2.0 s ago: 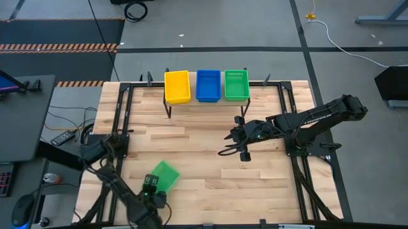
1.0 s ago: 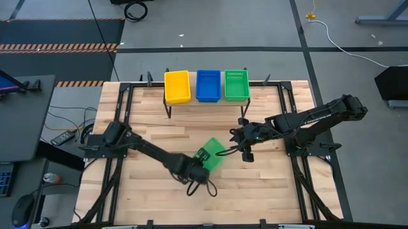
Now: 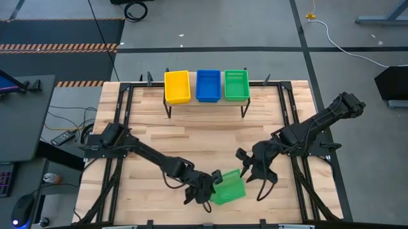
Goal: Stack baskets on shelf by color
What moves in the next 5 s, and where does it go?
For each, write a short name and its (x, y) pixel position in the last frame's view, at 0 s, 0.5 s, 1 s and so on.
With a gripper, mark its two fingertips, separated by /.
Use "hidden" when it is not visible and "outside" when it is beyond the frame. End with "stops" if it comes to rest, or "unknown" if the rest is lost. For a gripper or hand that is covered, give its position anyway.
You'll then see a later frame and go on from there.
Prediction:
green plastic basket: (226, 187) (228, 190) (228, 188) (226, 176) (222, 162) (220, 142) (223, 115) (224, 99) (229, 88) (230, 85) (231, 80)
robot's left gripper: (216, 193)/(216, 193) (218, 192)/(218, 192) (219, 186)/(218, 187) (217, 163)/(212, 169) (209, 151)/(207, 157) (198, 147)/(199, 154) (185, 135)/(189, 141) (191, 132)/(195, 138) (215, 147)/(215, 153) (227, 135)/(227, 141) (219, 117)/(220, 122)
robot's right gripper: (247, 183)/(241, 178) (246, 190)/(239, 186) (243, 189)/(242, 189) (241, 185)/(240, 185) (234, 172)/(233, 172) (228, 143)/(228, 142) (227, 133)/(227, 132) (225, 118)/(225, 117) (227, 106)/(227, 105) (227, 105)/(227, 105) (228, 97)/(228, 96)

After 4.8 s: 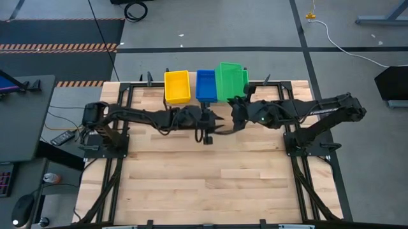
green plastic basket: (230, 82) (232, 78) (228, 78) (232, 75) (238, 74) (239, 78) (237, 81) stops
robot's left gripper: (225, 121)/(225, 126) (218, 117)/(218, 123) (203, 107)/(204, 113) (192, 104)/(194, 109) (187, 105)/(188, 110) stops
robot's right gripper: (227, 101)/(227, 100) (228, 94)/(229, 93) (227, 95)/(227, 94) (227, 89)/(227, 88) (233, 89)/(233, 89) (234, 92)/(234, 91) (234, 96)/(235, 93) (236, 93)/(236, 90) (234, 91)/(234, 91) (237, 91)/(237, 90) (236, 95)/(236, 92)

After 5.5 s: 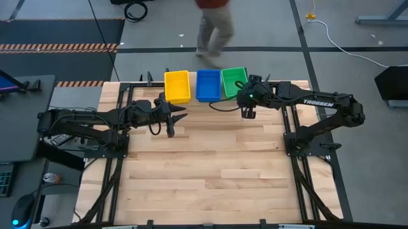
robot's left gripper: (187, 109)/(188, 114) (186, 109)/(188, 114) (186, 109)/(188, 114) (187, 109)/(188, 114) (173, 119)/(173, 122) (163, 130)/(163, 130) (157, 130)/(157, 130) (156, 138)/(156, 138) stops
robot's right gripper: (240, 98)/(241, 94) (242, 99)/(242, 95) (242, 102)/(243, 98) (239, 101)/(240, 97) (245, 116)/(246, 112) (253, 126)/(254, 124) (258, 129)/(258, 128) (253, 131)/(253, 130) stops

